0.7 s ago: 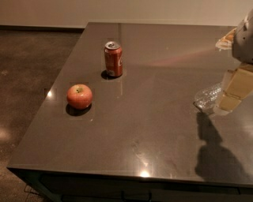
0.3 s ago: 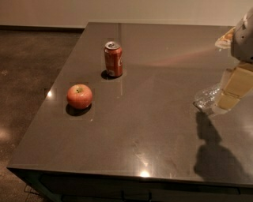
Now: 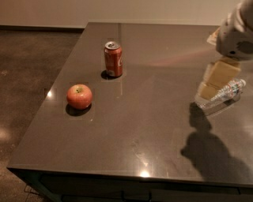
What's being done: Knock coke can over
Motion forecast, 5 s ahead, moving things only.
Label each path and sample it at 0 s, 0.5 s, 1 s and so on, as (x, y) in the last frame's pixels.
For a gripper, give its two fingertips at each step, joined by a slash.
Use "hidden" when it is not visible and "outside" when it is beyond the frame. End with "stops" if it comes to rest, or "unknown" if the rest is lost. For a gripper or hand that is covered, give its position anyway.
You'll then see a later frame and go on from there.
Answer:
red coke can: (113, 59) (113, 59) (113, 59) (113, 59) (113, 59) (113, 59) (113, 59) (113, 59) (115, 58) (118, 54) (123, 47)
robot gripper: (201, 101)/(208, 41) (172, 85)/(188, 35) (151, 76)/(172, 33) (135, 72)/(156, 32) (121, 72)/(142, 34) (108, 70)/(131, 34) (102, 68)/(125, 34) (98, 66)/(121, 34) (103, 60)/(117, 39) (109, 53)/(116, 42) (113, 48)/(120, 36)

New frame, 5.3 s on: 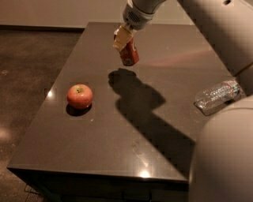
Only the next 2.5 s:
red coke can: (126, 47) (134, 56) (138, 65) (140, 68) (137, 71) (134, 75)
robot gripper: (117, 49)/(123, 37) (125, 58)/(129, 46) (129, 67)/(132, 55) (132, 72)/(134, 59) (132, 78)/(133, 62) (132, 84)/(132, 64)

